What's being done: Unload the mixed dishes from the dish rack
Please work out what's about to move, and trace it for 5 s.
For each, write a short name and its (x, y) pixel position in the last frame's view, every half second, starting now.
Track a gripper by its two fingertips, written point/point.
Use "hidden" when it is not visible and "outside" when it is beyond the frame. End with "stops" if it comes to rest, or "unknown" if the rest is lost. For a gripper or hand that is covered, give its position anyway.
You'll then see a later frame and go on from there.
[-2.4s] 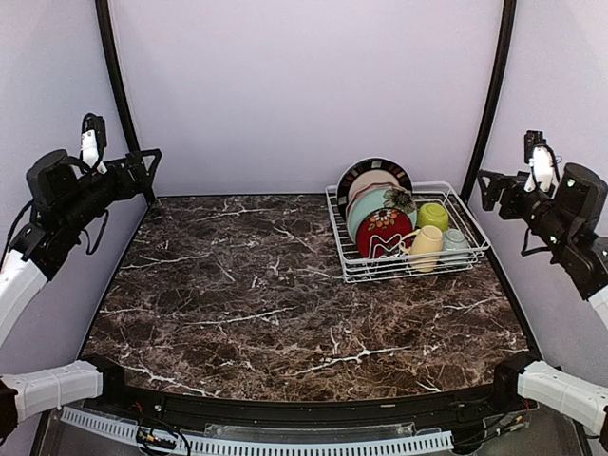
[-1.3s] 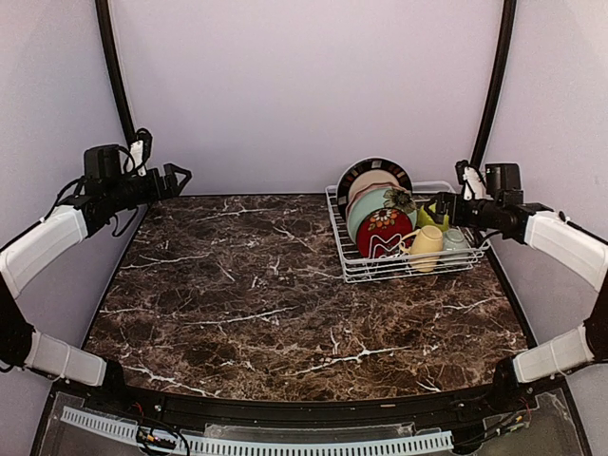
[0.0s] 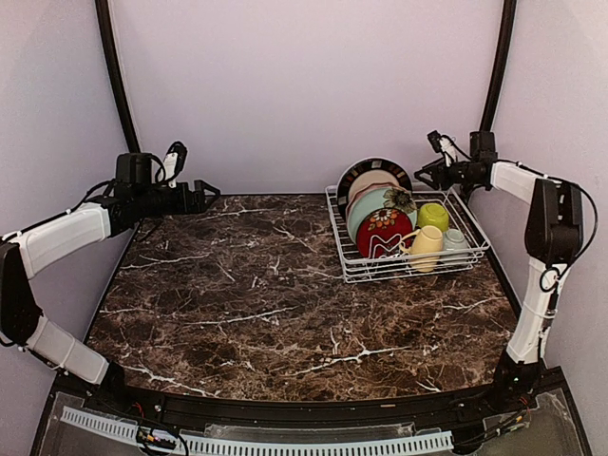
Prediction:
cream plate with dark striped rim: (374, 195) (374, 195) (374, 196) (372, 197) (371, 197) (375, 188) (381, 176) (388, 154) (388, 142) (352, 156) (307, 182)
robot's left gripper: (193, 195)/(220, 194) (191, 193)/(219, 193) (191, 194)/(219, 195) (192, 195)/(219, 197) (192, 197)/(220, 199) (193, 198)/(220, 199) (193, 197)/(220, 199) (192, 195)/(219, 194) (192, 189)/(218, 186) (207, 192)/(226, 182) (233, 210)/(240, 192)
robot's right gripper: (415, 176)/(422, 171) (410, 179)/(414, 173) (404, 182)/(406, 179) (399, 186)/(400, 182) (391, 181)/(392, 180) (393, 182)/(393, 181) (399, 162)/(399, 160) (410, 140)/(411, 139) (413, 134)/(414, 134) (379, 155)/(381, 156) (327, 186)/(328, 187)

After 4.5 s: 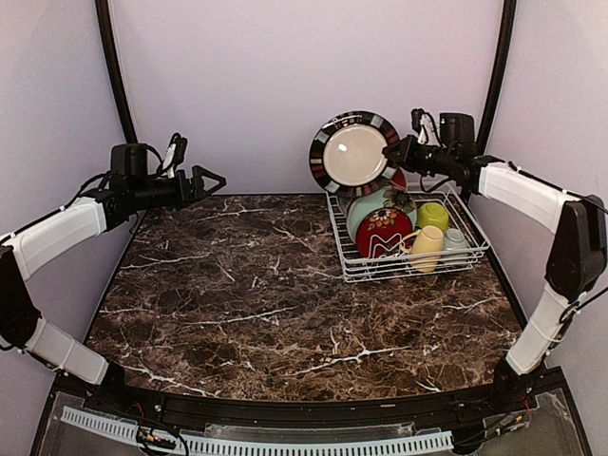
cream plate with dark striped rim: (354, 154) (310, 180) (283, 194) (276, 207) (262, 218) (252, 248) (255, 302) (261, 349) (265, 353) stops
robot's left gripper: (206, 192)/(225, 182) (231, 210)/(240, 191) (241, 206)/(243, 193) (242, 211)/(243, 210) (230, 217)/(231, 215) (225, 237)/(226, 235) (216, 313)/(218, 312) (232, 338)/(233, 338) (229, 343)/(235, 340) (203, 327)/(230, 321) (219, 207)/(251, 205)
robot's right gripper: (383, 151)/(384, 152) (330, 186)/(331, 187) (316, 191)/(317, 192) (305, 206)/(307, 207) (301, 191)/(323, 203) (321, 192)/(352, 195) (350, 192)/(382, 189) (351, 197)/(380, 192) (357, 200)/(389, 197) (362, 208)/(396, 202) (381, 219)/(418, 207)

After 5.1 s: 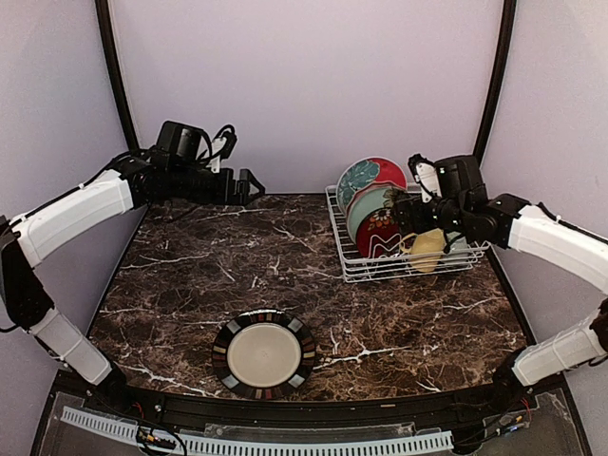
red plate with teal flower: (372, 191) (372, 191) (372, 191) (372, 191) (372, 191) (372, 191) (371, 191) (374, 183) (378, 160) (389, 147) (401, 141)
robot's left gripper: (233, 193)/(264, 193) (235, 209)/(265, 220) (232, 203)/(261, 218) (231, 204)/(261, 219) (232, 204)/(261, 219) (235, 209)/(264, 224) (236, 209)/(265, 224) (237, 207)/(265, 221) (236, 201)/(264, 214) (234, 197)/(263, 208) (234, 197)/(264, 205)
robot's right gripper: (392, 212)/(429, 202) (416, 174)/(444, 170) (407, 157)/(423, 148) (398, 163)/(407, 152) (389, 173)/(393, 165) (386, 172)/(388, 168) (386, 171)/(387, 168) (387, 163)/(388, 161) (395, 139)/(395, 136) (411, 130)/(413, 129) (427, 133)/(430, 135)

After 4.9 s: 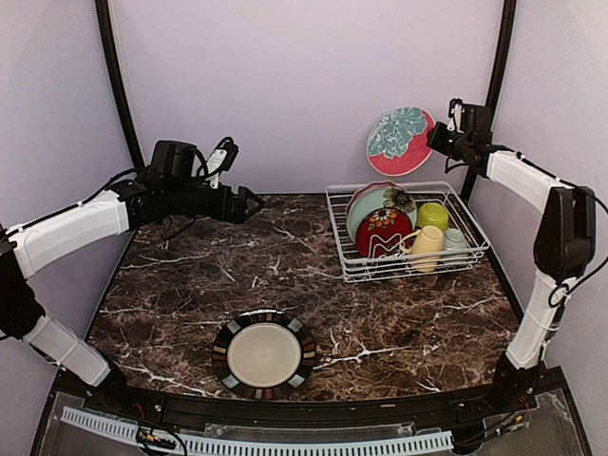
red plate with teal flower: (402, 142) (394, 137) (347, 170) (324, 206) (313, 221) (310, 237) (283, 290) (261, 334) (260, 347) (260, 350) (263, 351)
robot's left gripper: (234, 198)/(263, 205) (238, 197)/(265, 201) (241, 195)/(255, 183) (251, 218)/(264, 204) (272, 226)/(278, 216) (277, 223)/(278, 221) (245, 280)/(247, 279) (221, 325)/(223, 324) (224, 334)/(225, 333) (215, 338)/(226, 332) (196, 312)/(220, 305)
robot's right gripper: (427, 133)/(429, 134) (422, 134)/(424, 136) (382, 164)/(384, 166) (354, 210)/(355, 212) (349, 211)/(350, 212) (349, 221)/(350, 222) (349, 209)/(366, 219) (373, 201)/(398, 202) (376, 201)/(405, 201) (388, 204)/(419, 201) (388, 211)/(419, 204)

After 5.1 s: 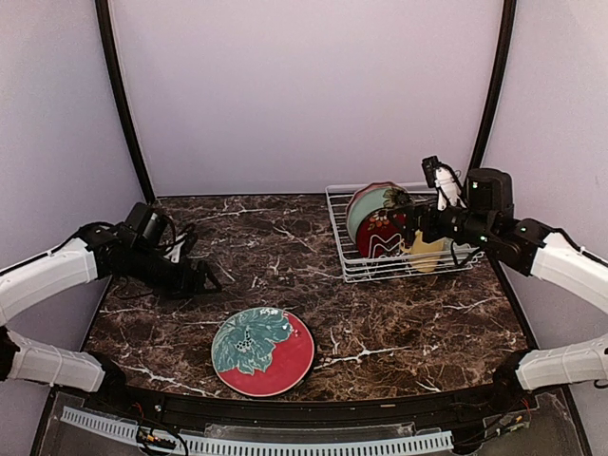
mint green plate with dark flower: (382, 218) (382, 218) (382, 218) (382, 218) (382, 218) (382, 218) (382, 218) (382, 218) (384, 220) (386, 212) (392, 200)
robot's left gripper: (193, 294)/(221, 288) (223, 181)/(251, 176) (218, 191)/(247, 195) (213, 191)/(243, 197) (207, 190)/(238, 198) (205, 188)/(237, 195) (207, 191)/(239, 198) (209, 193)/(240, 200) stops
robot's right gripper: (387, 215)/(418, 206) (383, 215)/(413, 197) (403, 190)/(432, 173) (420, 195)/(434, 179) (413, 190)/(421, 176) (405, 195)/(409, 184) (400, 202)/(402, 195) (396, 207)/(398, 202) (396, 206)/(397, 201) (395, 200)/(396, 197) (394, 198)/(395, 195)

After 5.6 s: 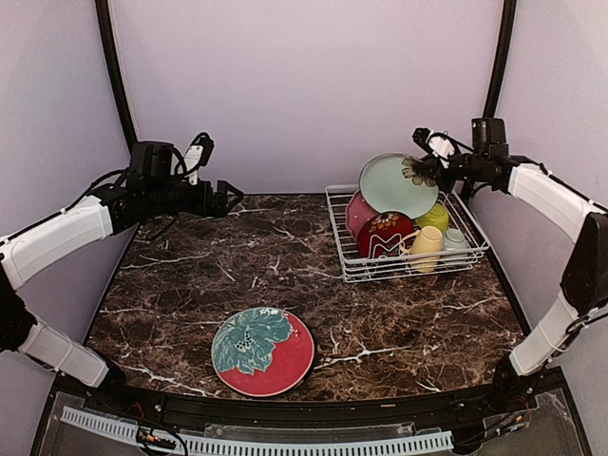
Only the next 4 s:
mint green plate with dark flower: (399, 186) (403, 176) (393, 179) (305, 262) (277, 320) (266, 343) (268, 346) stops
robot's left gripper: (213, 191)/(243, 197) (217, 191)/(245, 194) (215, 189)/(243, 191) (192, 181)/(224, 181) (193, 182)/(225, 183) (196, 185)/(228, 186) (198, 187)/(230, 187) stops
robot's right gripper: (414, 168)/(416, 165) (437, 157)/(440, 156) (421, 174)/(423, 176) (333, 249)/(334, 250) (296, 311)/(298, 311) (287, 320)/(290, 320) (284, 323)/(298, 321) (305, 320)/(327, 307) (331, 268)/(364, 240)

